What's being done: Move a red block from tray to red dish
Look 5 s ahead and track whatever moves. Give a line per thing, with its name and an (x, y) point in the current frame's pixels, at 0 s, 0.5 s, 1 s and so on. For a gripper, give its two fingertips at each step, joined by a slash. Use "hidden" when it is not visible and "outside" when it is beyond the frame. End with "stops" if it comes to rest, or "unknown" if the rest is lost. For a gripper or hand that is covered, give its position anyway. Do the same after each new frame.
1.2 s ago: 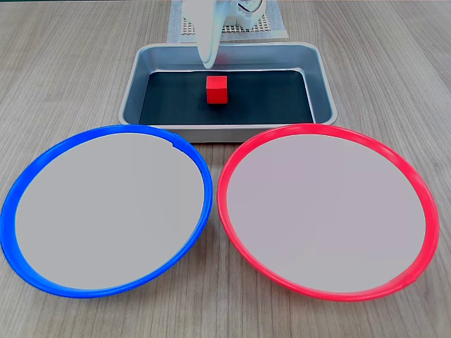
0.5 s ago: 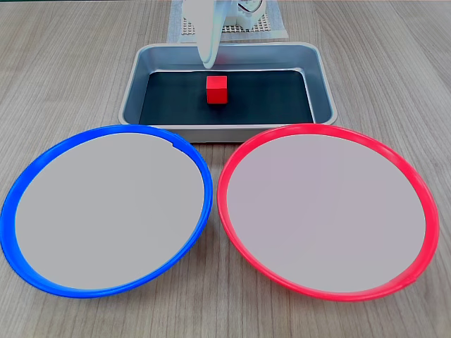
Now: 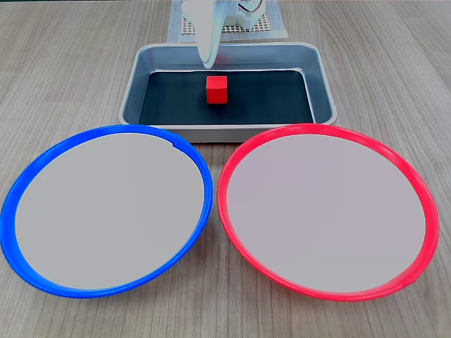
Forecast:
red block: (217, 89) (217, 89) (217, 89) (217, 89) (217, 89) (224, 98) (258, 138) (292, 178) (319, 210) stops
white robot gripper: (206, 61)/(209, 67) (202, 62)/(202, 67) (216, 59)/(200, 54) (221, 63)/(202, 47) (211, 89)/(212, 68) (224, 114)/(222, 93) (267, 156)/(256, 130) (310, 198)/(290, 167) (335, 218)/(309, 187) (289, 149)/(275, 134) (244, 80)/(240, 81)

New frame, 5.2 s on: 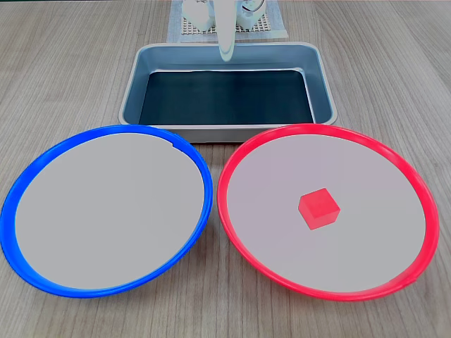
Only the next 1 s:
white robot gripper: (225, 53)/(226, 60) (218, 62)/(221, 68) (218, 62)/(221, 68)

